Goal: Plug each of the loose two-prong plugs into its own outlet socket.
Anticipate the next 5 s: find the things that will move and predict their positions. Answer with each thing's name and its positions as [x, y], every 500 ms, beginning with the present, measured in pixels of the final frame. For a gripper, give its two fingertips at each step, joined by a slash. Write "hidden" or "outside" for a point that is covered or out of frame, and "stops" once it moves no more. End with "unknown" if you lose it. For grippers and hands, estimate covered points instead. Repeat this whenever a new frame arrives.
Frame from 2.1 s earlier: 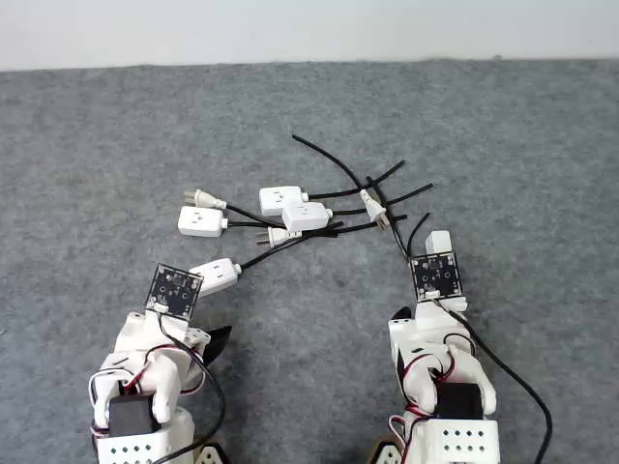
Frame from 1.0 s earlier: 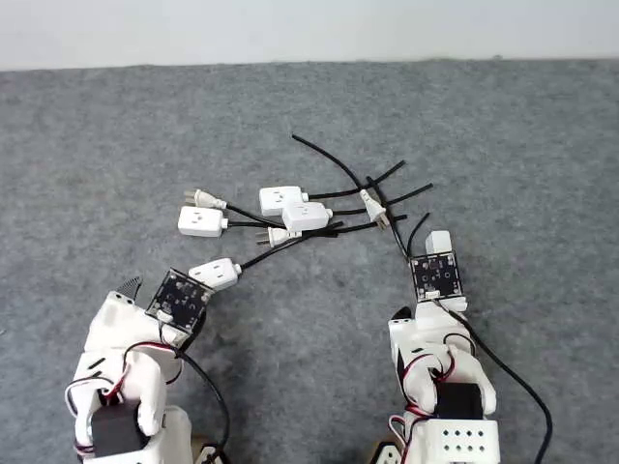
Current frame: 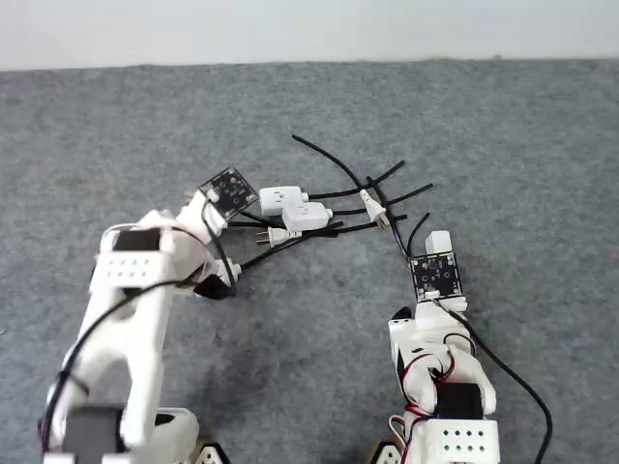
white outlet socket with black cord: [215, 276] [215, 276] [214, 276] [213, 274] hidden hidden hidden [254, 334] [252, 327] [249, 318] [249, 318]
left gripper: [189, 250]/[235, 294] [198, 261]/[230, 306] [204, 260]/[228, 298] [210, 266]/[224, 296] [222, 288]/[230, 318] [238, 311]/[244, 341] [243, 318]/[252, 349] [248, 318]/[262, 349] [253, 310]/[270, 338] [252, 298]/[274, 326] [246, 285]/[282, 320]
right gripper: [407, 306]/[453, 303] [407, 306]/[453, 303] [407, 306]/[453, 303] [407, 306]/[453, 303] [407, 306]/[453, 303] [407, 306]/[453, 303] [408, 304]/[454, 300] [410, 288]/[458, 286] [404, 259]/[456, 258] [394, 223]/[441, 221] [376, 228]/[420, 223]

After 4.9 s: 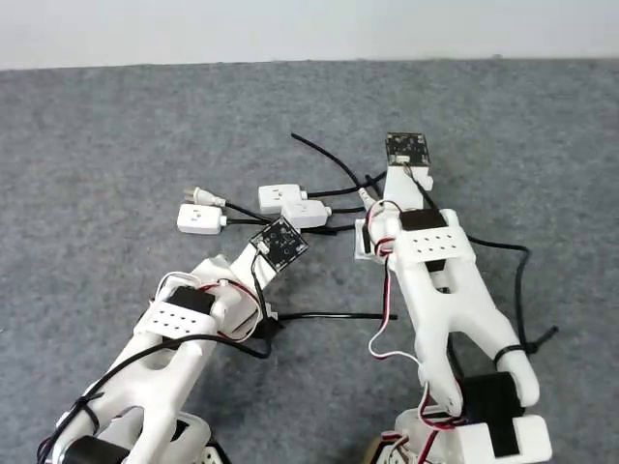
white two-prong plug with black cord: [372, 206] [372, 206] [372, 206] [374, 205] [377, 204] [376, 204] [385, 189] [400, 165] [416, 140] [401, 181] [388, 210]
white two-prong plug with black cord: [421, 280] [421, 280] [421, 280] [421, 280] hidden hidden hidden hidden [448, 253] hidden hidden
left gripper: [251, 295]/[282, 326] [233, 264]/[279, 305] stops
right gripper: [377, 230]/[422, 224] [370, 221]/[413, 216] [362, 212]/[403, 204] [362, 208]/[398, 197] [368, 210]/[398, 198] [369, 210]/[390, 200] [377, 195]/[394, 187] [392, 171]/[410, 163] [407, 147]/[426, 139] [393, 186]/[411, 177] [380, 213]/[400, 202]

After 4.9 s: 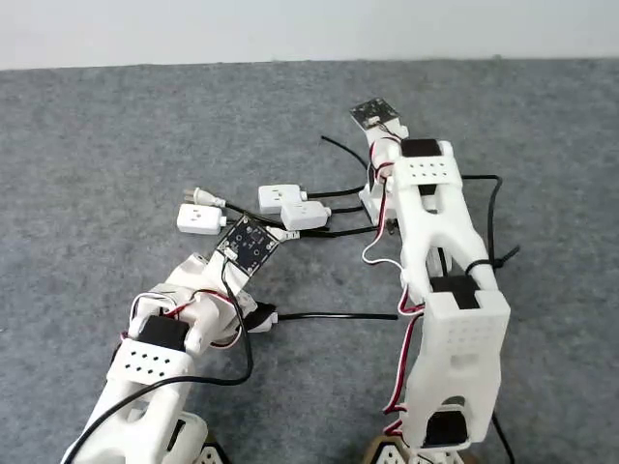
white two-prong plug with black cord: [388, 210] [387, 209] [387, 209] [386, 208] [384, 210] [383, 205] [394, 159] [401, 94] [380, 56] [363, 47] [363, 46]
left gripper: [230, 263]/[277, 306] [230, 263]/[277, 306] [230, 263]/[277, 306] [230, 263]/[277, 306] [230, 263]/[277, 306] [230, 263]/[277, 306] [230, 263]/[277, 306] [269, 223]/[318, 277] [306, 200]/[350, 266] [314, 183]/[362, 251] [324, 155]/[379, 232]
right gripper: [380, 213]/[399, 203] [378, 213]/[406, 198] [372, 212]/[401, 196] [371, 214]/[399, 200] [375, 219]/[396, 207] [377, 210]/[393, 201] [386, 165]/[403, 155] [390, 101]/[411, 90] [363, 61]/[389, 50] [342, 49]/[372, 36] [339, 42]/[370, 28]

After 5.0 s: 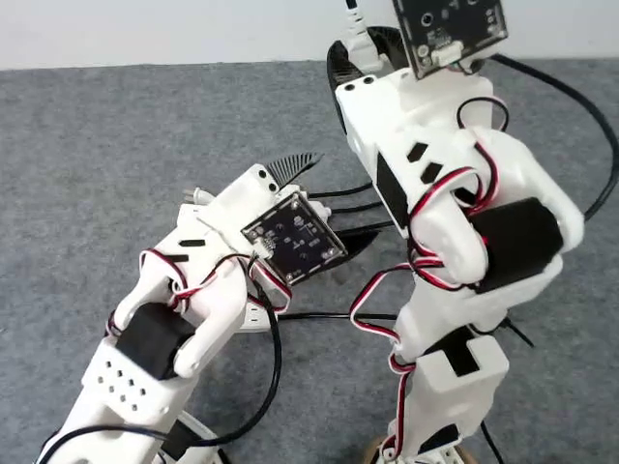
white two-prong plug with black cord: [363, 46] [377, 46] [388, 56] [376, 71] [380, 132] [391, 173] [405, 198] [411, 209] [415, 213] [424, 216] [433, 219]
left gripper: [324, 155]/[379, 232] [354, 168]/[403, 257] [365, 169]/[410, 262] [366, 193]/[404, 282] [346, 201]/[381, 284] [348, 219]/[379, 297] [342, 230]/[374, 305] [323, 220]/[366, 291] [324, 202]/[375, 275] [340, 185]/[394, 265] [355, 169]/[412, 254]
right gripper: [339, 42]/[370, 28] [349, 40]/[384, 25] [358, 48]/[396, 31] [351, 68]/[385, 54] [359, 134]/[390, 119] [370, 170]/[399, 156] [384, 188]/[413, 176] [389, 199]/[420, 187] [393, 203]/[425, 191] [401, 204]/[434, 193] [409, 205]/[444, 195]

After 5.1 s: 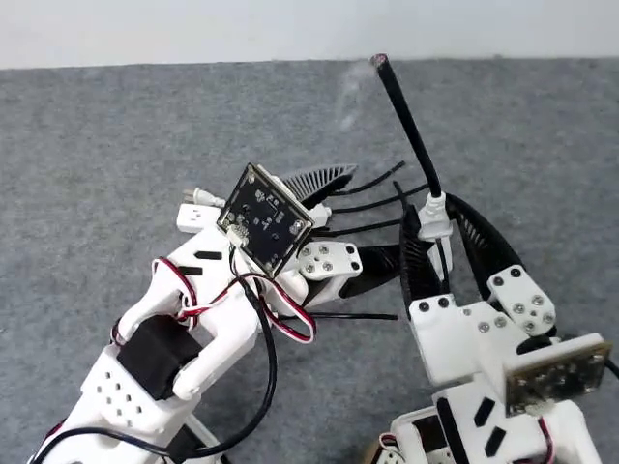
white two-prong plug with black cord: [434, 219] [434, 244] [434, 268] [426, 297] [406, 347] [389, 375] [383, 380] [383, 380] [383, 380] [383, 380] hidden
left gripper: [358, 165]/[416, 252] [361, 168]/[417, 253] [365, 170]/[418, 254] [355, 164]/[412, 242] [327, 147]/[395, 212] [313, 147]/[386, 206] [284, 171]/[354, 226] [264, 194]/[329, 247] [264, 206]/[324, 259] [262, 205]/[323, 258] [265, 210]/[324, 264]
right gripper: [410, 205]/[446, 195] [410, 222]/[439, 213] [410, 239]/[431, 231] [405, 246]/[422, 239] [391, 246]/[404, 242] [386, 246]/[396, 243] [391, 251]/[402, 246] [390, 282]/[409, 272] [377, 338]/[406, 321] [366, 358]/[395, 335] [367, 368]/[395, 347]

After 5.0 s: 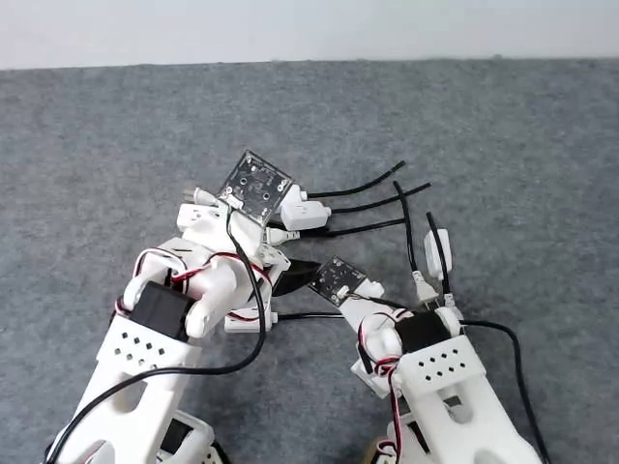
left gripper: [265, 210]/[324, 264] [265, 210]/[322, 263] [265, 210]/[321, 263] [265, 210]/[321, 263] [265, 210]/[321, 263] [257, 205]/[318, 257] [250, 200]/[315, 251] [262, 216]/[320, 269] [273, 227]/[325, 282] [275, 229]/[327, 285] [287, 236]/[339, 297]
right gripper: [367, 368]/[395, 347] [368, 378]/[393, 356] [369, 387]/[391, 364] [372, 387]/[390, 368] [374, 388]/[388, 372] [368, 369]/[382, 354] [362, 351]/[376, 336] [351, 323]/[366, 308] [344, 307]/[360, 291] [343, 298]/[361, 281] [343, 299]/[361, 282]

